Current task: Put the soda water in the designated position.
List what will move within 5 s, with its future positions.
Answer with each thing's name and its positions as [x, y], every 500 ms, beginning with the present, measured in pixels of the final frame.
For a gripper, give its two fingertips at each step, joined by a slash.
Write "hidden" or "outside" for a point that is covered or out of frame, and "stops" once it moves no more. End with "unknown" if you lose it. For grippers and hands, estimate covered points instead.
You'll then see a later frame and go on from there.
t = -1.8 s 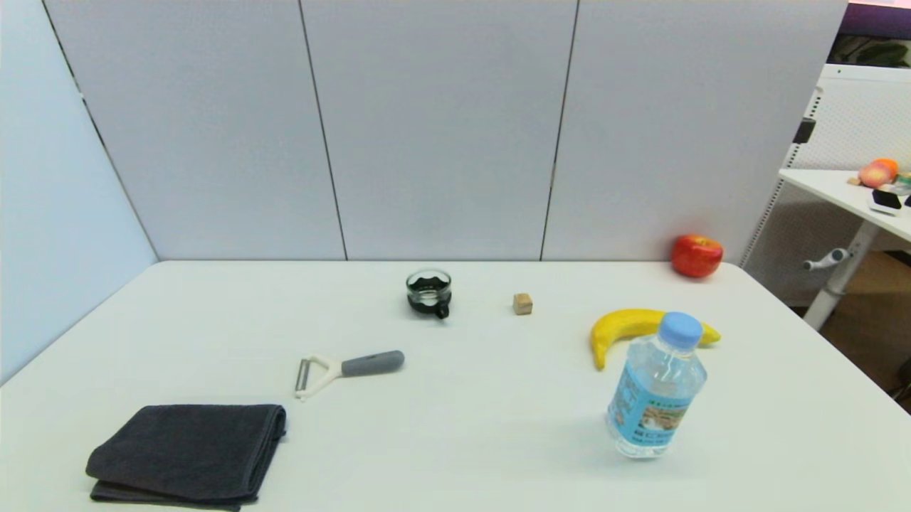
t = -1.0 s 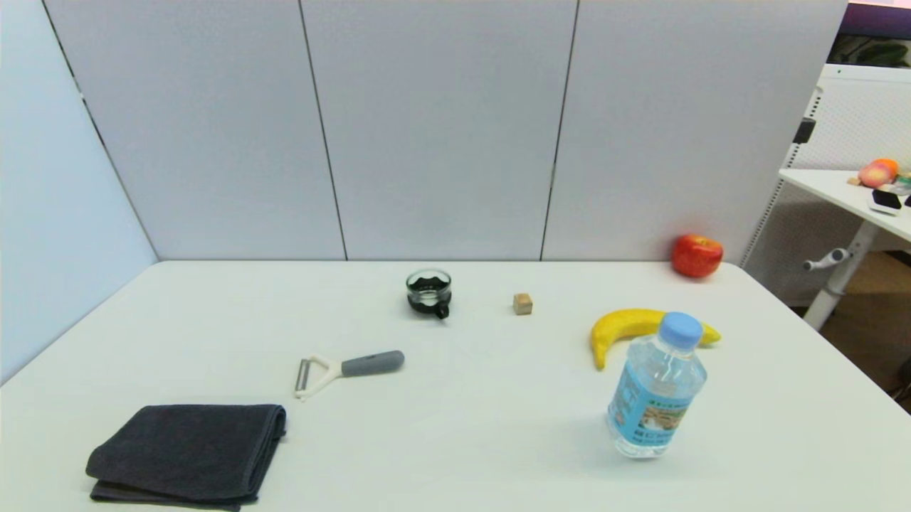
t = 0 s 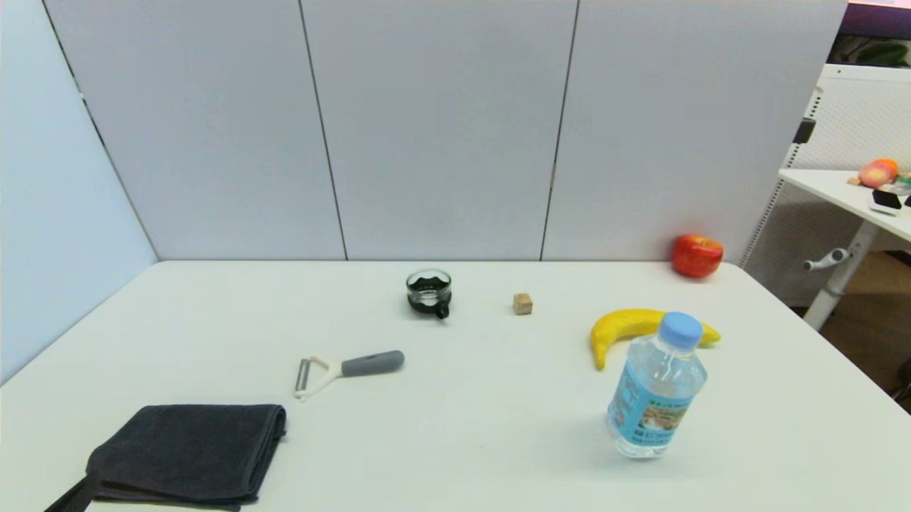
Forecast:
robot's left gripper: outside/[69, 498] [206, 313]/[263, 385] [382, 300]/[423, 372] [497, 306]/[541, 381] [556, 301]/[607, 382] [607, 306]/[669, 395] [642, 317]/[716, 413] [663, 325]/[739, 419] [674, 325]/[752, 417] stops

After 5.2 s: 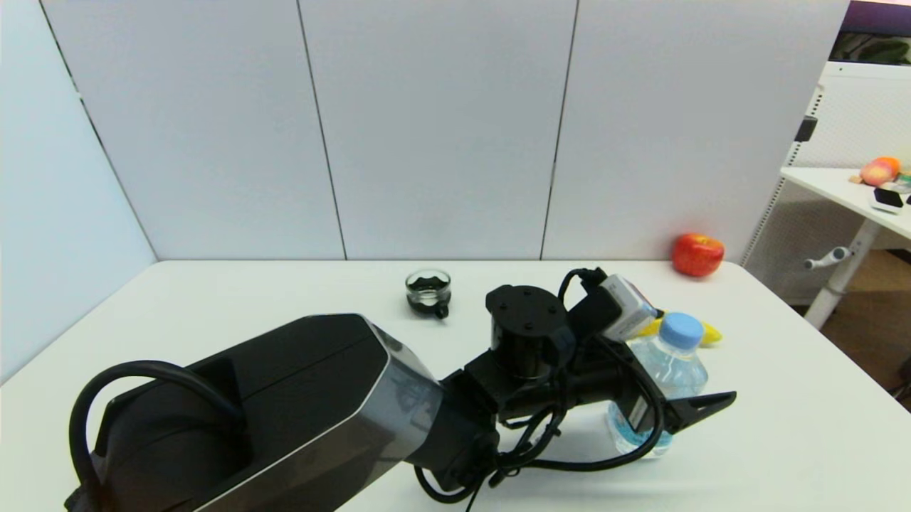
clear water bottle with blue cap and label: [656, 387] [653, 384] [652, 384] [634, 356] [562, 318] [437, 274] [327, 252] [295, 260] [318, 262] [344, 266] [352, 273]
robot's left gripper: [677, 324]/[757, 409] [691, 336]/[738, 385] [692, 335]/[738, 384] [684, 308]/[731, 355] [594, 268]/[629, 303] [456, 215]/[484, 237] [333, 205]/[362, 220] [300, 213]/[330, 227] [326, 215]/[354, 229] [355, 221]/[381, 236] [361, 229]/[386, 243]

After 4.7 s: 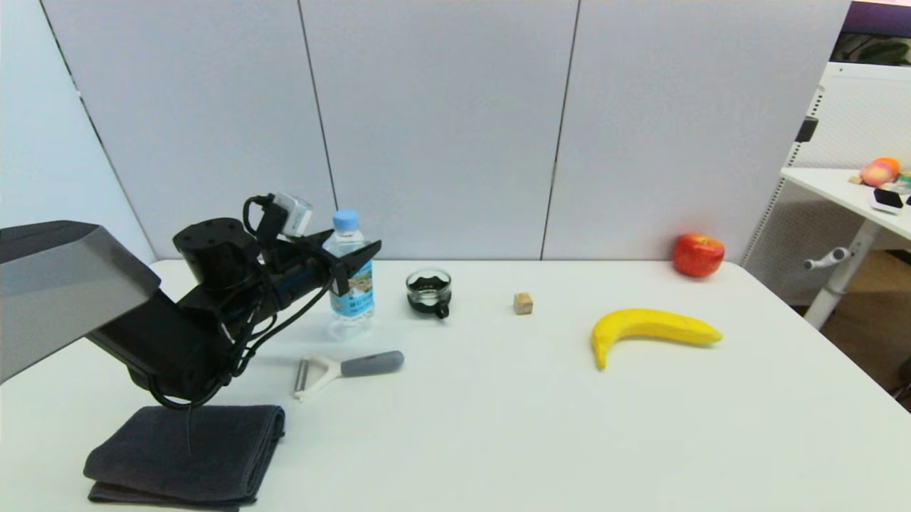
robot's left gripper: [358, 226]/[384, 241] [362, 230]/[387, 244] [363, 233]/[388, 247] [363, 233]/[388, 247] [358, 232]/[394, 251] [335, 233]/[379, 258] [263, 262]/[318, 303] [113, 372]/[182, 444] outside outside outside

